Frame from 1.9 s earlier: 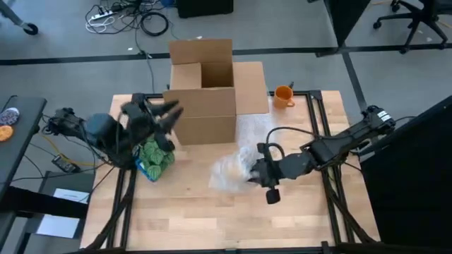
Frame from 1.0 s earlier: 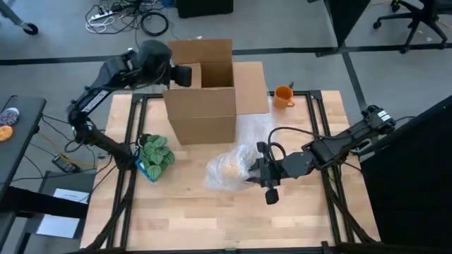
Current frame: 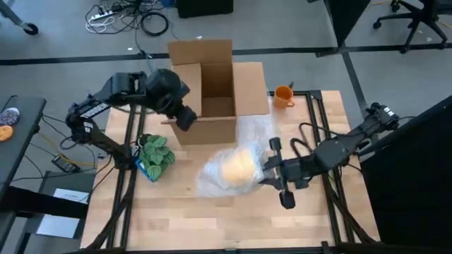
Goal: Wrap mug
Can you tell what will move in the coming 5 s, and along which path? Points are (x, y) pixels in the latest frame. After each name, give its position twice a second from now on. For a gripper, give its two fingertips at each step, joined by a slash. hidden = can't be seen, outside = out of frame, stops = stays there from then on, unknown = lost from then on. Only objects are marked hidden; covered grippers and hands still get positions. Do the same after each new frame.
cardboard box: (211, 92) (211, 94) (213, 96) (217, 97) (222, 103) (226, 111) (232, 119) (239, 127) (235, 121) (232, 121) (231, 121)
bubble-wrapped mug: (232, 171) (237, 124) (234, 100) (232, 99) (232, 107) (232, 117) (234, 119) (236, 115) (238, 119) hidden hidden
bubble wrap sheet: (255, 126) (255, 126) (257, 126) (261, 127) (267, 130) (273, 133) (283, 142) (294, 155) stops
left gripper: (166, 115)/(170, 119) (185, 126)/(187, 130) (187, 132)/(190, 137) (183, 134)/(187, 139) (183, 133)/(185, 138) (183, 132)/(184, 138) (185, 133)/(185, 139) (187, 136)/(186, 141) stops
right gripper: (257, 183)/(260, 169) (259, 140)/(266, 123) (245, 118)/(253, 107) (232, 114)/(237, 104) (230, 120)/(234, 110) (230, 130)/(234, 119) (232, 129)/(237, 117) (235, 121)/(240, 110) (230, 126)/(234, 114) (233, 135)/(236, 124) (233, 138)/(237, 123)

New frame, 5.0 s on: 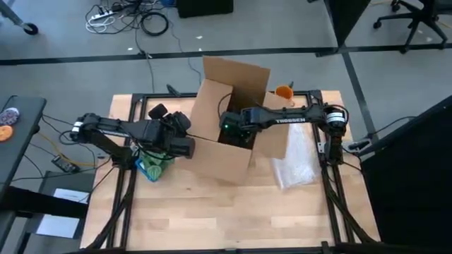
cardboard box: (231, 121) (232, 121) (233, 121) (232, 120) (226, 115) (214, 108) (203, 100) stops
bubble-wrapped mug: hidden hidden (244, 133) (244, 132) (239, 129) (228, 122) (217, 115) (214, 118) stops
bubble wrap sheet: (294, 157) (294, 157) (294, 157) (294, 157) (293, 157) (292, 157) (292, 156) (292, 156) (287, 159) (281, 163) (275, 166)
left gripper: (187, 136)/(186, 142) (187, 136)/(186, 142) (186, 136)/(186, 142) (182, 138)/(182, 151) (176, 149)/(178, 164) (172, 152)/(177, 165) (169, 155)/(176, 167) (182, 181)/(186, 190) (196, 187)/(199, 195) (210, 187)/(213, 195) (225, 188)/(226, 195)
right gripper: (233, 138)/(237, 123) (237, 135)/(242, 119) (252, 131)/(258, 115) (272, 155)/(272, 141) (271, 151)/(273, 140) (253, 144)/(256, 133) (234, 136)/(239, 125) (239, 158)/(241, 146) (245, 171)/(247, 161) (252, 183)/(254, 175) (259, 194)/(261, 189)

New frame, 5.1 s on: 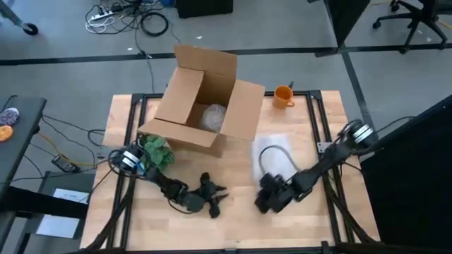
bubble wrap sheet: (273, 167) (268, 185) (262, 202) (258, 216) stops
left gripper: (227, 188)/(229, 195) (230, 198)/(231, 205) (232, 207)/(234, 215) (233, 214)/(235, 222) (236, 204)/(237, 212) (236, 202)/(237, 209) (236, 202)/(237, 209) (236, 201)/(237, 209) (235, 202)/(236, 210) (229, 194)/(231, 202) (234, 188)/(233, 198)
right gripper: (260, 196)/(262, 192) (262, 209)/(263, 205) (265, 223)/(265, 218) (272, 233)/(270, 227) (277, 220)/(275, 213) (286, 201)/(284, 192) (279, 192)/(278, 185) (267, 186)/(267, 182) (255, 183)/(256, 180) (242, 192)/(242, 190) (233, 198)/(233, 196)

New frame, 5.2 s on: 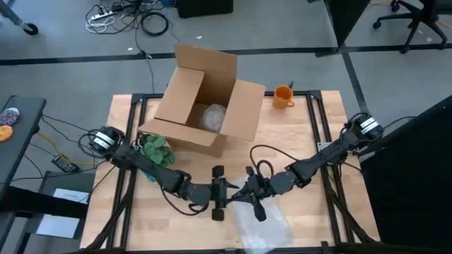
bubble wrap sheet: (259, 213) (258, 213) (259, 213) (259, 212) (256, 212) (253, 211) (252, 211) (252, 211) (253, 211) (249, 211) (231, 205)
left gripper: (239, 188)/(237, 200) (233, 191)/(232, 197) (231, 194)/(231, 196) (232, 194)/(232, 196) (230, 190)/(230, 193) (227, 186)/(227, 189) (228, 183)/(228, 186) (230, 190)/(228, 198) (235, 194)/(232, 204) (227, 194)/(226, 200) (215, 185)/(215, 187)
right gripper: (231, 199)/(231, 197) (242, 196)/(242, 191) (257, 190)/(257, 183) (267, 184)/(267, 176) (258, 185)/(258, 179) (249, 185)/(250, 182) (243, 190)/(243, 188) (236, 198)/(236, 196) (229, 203)/(229, 200) (230, 207)/(230, 202) (233, 206)/(233, 201)

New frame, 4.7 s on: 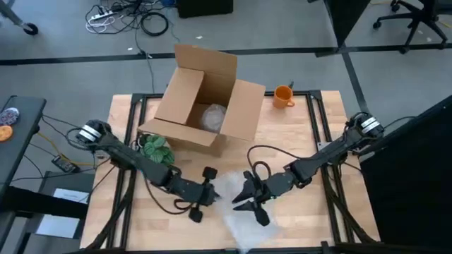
bubble wrap sheet: (246, 210) (227, 201) (230, 189) (229, 186) (214, 197) (197, 197) (199, 201) (224, 214) (237, 216) stops
left gripper: (220, 195)/(220, 198) (215, 179)/(215, 181) (221, 169)/(220, 171) (216, 163)/(215, 166) (202, 181)/(200, 183) (175, 174)/(173, 175) (194, 175)/(192, 177) (245, 194)/(243, 196) (272, 197)/(270, 199) (276, 190)/(272, 198) (261, 188)/(258, 196)
right gripper: (232, 209)/(232, 202) (234, 207)/(234, 202) (244, 213)/(243, 208) (267, 209)/(266, 204) (248, 201)/(248, 195) (242, 200)/(242, 195) (250, 201)/(250, 196) (266, 196)/(267, 193) (285, 192)/(285, 190) (282, 193)/(282, 191) (273, 196)/(273, 193)

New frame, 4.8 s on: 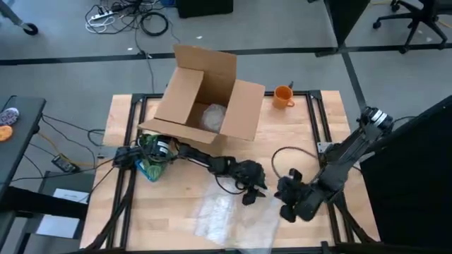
bubble wrap sheet: (237, 216) (235, 215) (230, 211) (224, 208) (221, 206) (223, 206) (224, 206) (224, 207) (226, 208) (228, 208) (226, 204)
left gripper: (268, 188)/(266, 197) (248, 188)/(242, 195) (234, 185)/(226, 191) (229, 183)/(221, 189) (226, 182)/(218, 188) (226, 183)/(219, 190) (217, 200)/(212, 209) (211, 203)/(207, 212) (210, 203)/(207, 212) (212, 203)/(209, 212) (207, 196)/(204, 205)
right gripper: (274, 197)/(274, 194) (270, 195)/(270, 192) (268, 191)/(268, 188) (261, 187)/(262, 184) (246, 188)/(247, 185) (251, 185)/(252, 182) (242, 184)/(243, 181) (251, 194)/(252, 191) (267, 200)/(268, 197) (262, 202)/(263, 199) (260, 207)/(260, 203)

